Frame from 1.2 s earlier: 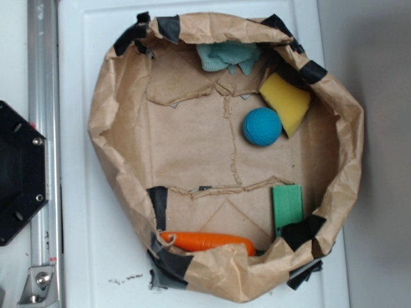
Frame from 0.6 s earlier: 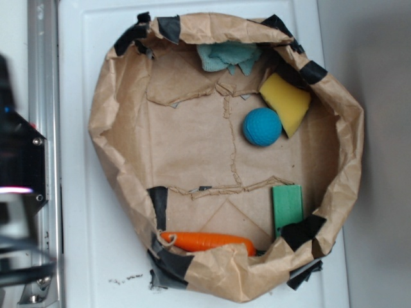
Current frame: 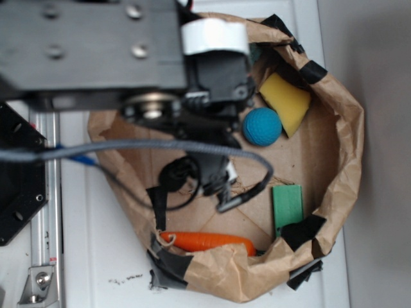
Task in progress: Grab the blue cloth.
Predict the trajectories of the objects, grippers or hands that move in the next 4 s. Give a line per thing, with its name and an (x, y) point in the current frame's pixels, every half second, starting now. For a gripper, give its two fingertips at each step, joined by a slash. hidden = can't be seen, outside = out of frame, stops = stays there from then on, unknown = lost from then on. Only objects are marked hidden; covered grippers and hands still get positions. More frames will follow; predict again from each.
blue ball: (262, 126) (262, 126) (261, 123) (259, 113) (255, 108) (250, 103) (252, 95) (246, 96) (245, 112)
brown paper bag: (227, 155) (227, 155) (227, 154) (228, 152) (229, 150) (231, 149) (231, 145) (230, 145) (227, 151)
black robot gripper: (217, 181)/(211, 103) (256, 142)/(229, 80) (262, 124)/(229, 74) (264, 102)/(233, 61) (261, 93)/(234, 56) (257, 86)/(234, 54) (265, 78)/(243, 49) (258, 77)/(240, 50) (252, 94)/(234, 60)

